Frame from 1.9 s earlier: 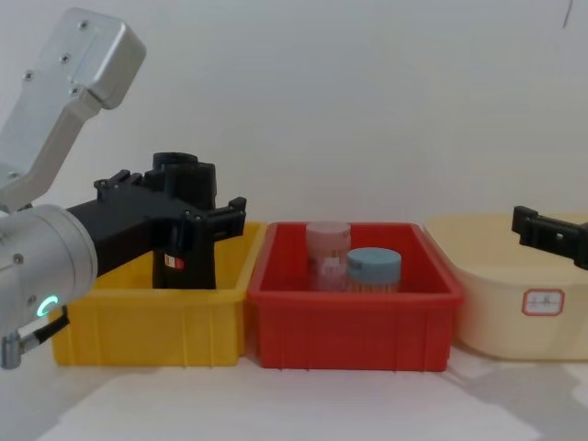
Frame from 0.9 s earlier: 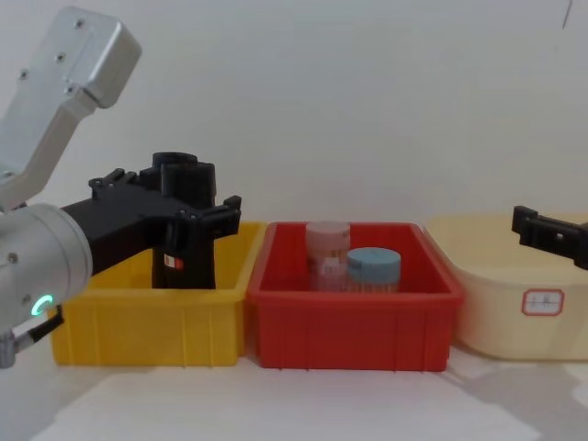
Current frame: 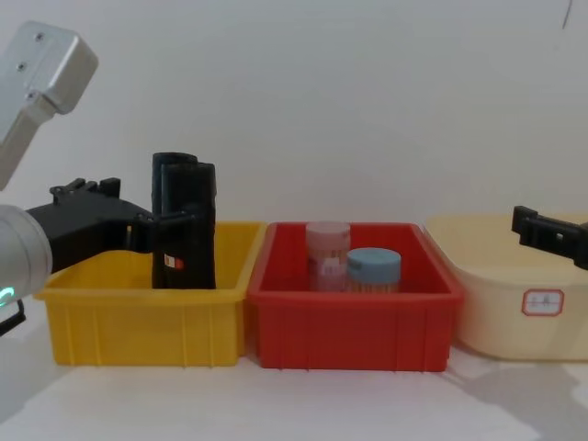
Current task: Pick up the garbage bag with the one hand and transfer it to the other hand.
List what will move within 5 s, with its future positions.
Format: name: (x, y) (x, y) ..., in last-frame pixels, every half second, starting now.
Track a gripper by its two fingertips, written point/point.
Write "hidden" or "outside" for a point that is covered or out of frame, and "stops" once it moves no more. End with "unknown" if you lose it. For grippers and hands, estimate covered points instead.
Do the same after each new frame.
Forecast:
black garbage bag roll: (189, 246) (189, 246) (189, 246) (191, 243) (207, 190) (253, 140) (319, 115) (395, 143) (429, 155) (443, 159) (447, 160)
left gripper: (194, 220)/(110, 192) (208, 218)/(132, 196) (219, 216)/(152, 199) (210, 209)/(172, 198) (220, 154)/(186, 144) (265, 100)/(231, 92) (333, 70)/(300, 64) (410, 98)/(373, 93) (446, 108)/(407, 103) (460, 111)/(420, 106) (463, 112)/(424, 107)
right gripper: (520, 221)/(586, 209) (520, 221)/(586, 209) (520, 221)/(586, 209) (520, 221)/(586, 209) (520, 221)/(586, 209) (520, 221)/(586, 209) (520, 221)/(586, 209) (520, 221)/(586, 209) (520, 221)/(586, 209) (501, 216)/(581, 203) (471, 222)/(557, 206)

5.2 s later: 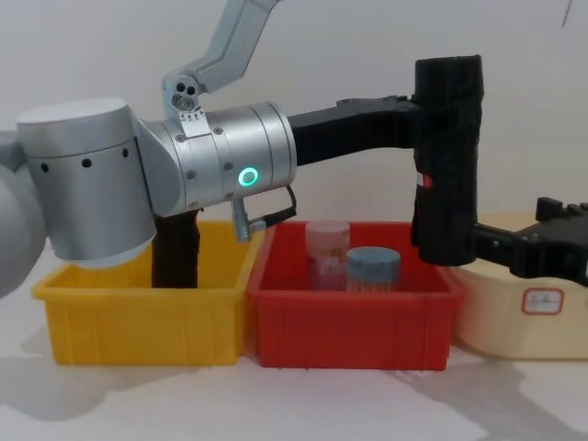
black garbage bag roll: (447, 161) (447, 161) (447, 161) (447, 161) (447, 161) (447, 160) (446, 156) (444, 147) (448, 157) (470, 163) (519, 162)
left gripper: (464, 112)/(424, 107) (464, 112)/(424, 107) (464, 112)/(424, 107) (464, 112)/(424, 107) (464, 112)/(424, 107) (464, 112)/(424, 107) (464, 110)/(424, 106) (468, 110)/(420, 106) (478, 110)/(414, 104) (484, 110)/(411, 103) (484, 110)/(411, 103)
right gripper: (458, 229)/(545, 210) (440, 226)/(525, 209) (422, 224)/(505, 207) (412, 222)/(494, 206) (408, 220)/(488, 205) (411, 216)/(472, 203) (415, 196)/(452, 190) (412, 182)/(450, 176) (417, 191)/(455, 186) (440, 195)/(478, 190) (490, 192)/(528, 188)

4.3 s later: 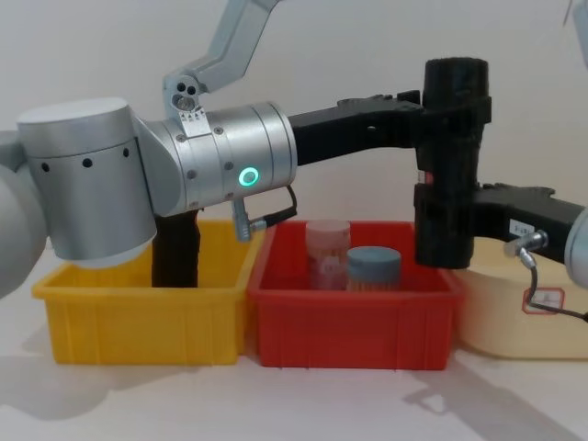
black garbage bag roll: (450, 164) (500, 162) (549, 161) (566, 187) (534, 255) (521, 272) (527, 270) (532, 271) (532, 271) hidden (532, 271)
left gripper: (484, 110)/(411, 103) (484, 110)/(411, 103) (484, 110)/(411, 103) (479, 110)/(405, 102) (466, 108)/(392, 100) (406, 105)/(331, 97) (318, 99)/(238, 91) (222, 89)/(136, 79) (183, 81)/(91, 72) (170, 78)/(77, 69) (167, 77)/(74, 68)
right gripper: (420, 197)/(458, 191) (470, 193)/(508, 189) (520, 190)/(558, 187) (550, 188)/(586, 186) outside (565, 160)/(586, 162) (515, 166)/(585, 162) (439, 188)/(519, 177) (355, 242)/(430, 222) (333, 261)/(407, 243) (337, 251)/(409, 233)

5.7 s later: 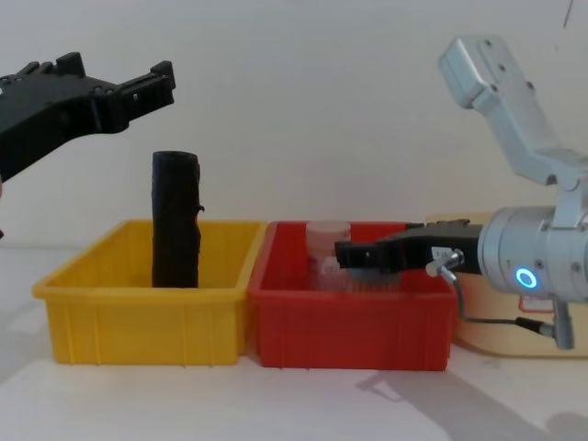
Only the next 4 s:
toothpick jar with blue lid: (372, 293) (372, 293) (373, 291) (375, 289) (390, 215) (461, 155) (498, 214) (494, 263) (481, 280)
right gripper: (341, 254)/(412, 235) (343, 266)/(413, 248) (344, 269)/(405, 254) (350, 267)/(395, 255) (368, 186)/(413, 183) (442, 126)/(483, 125) (472, 175)/(524, 170) (481, 198)/(548, 192) (483, 198)/(559, 192)

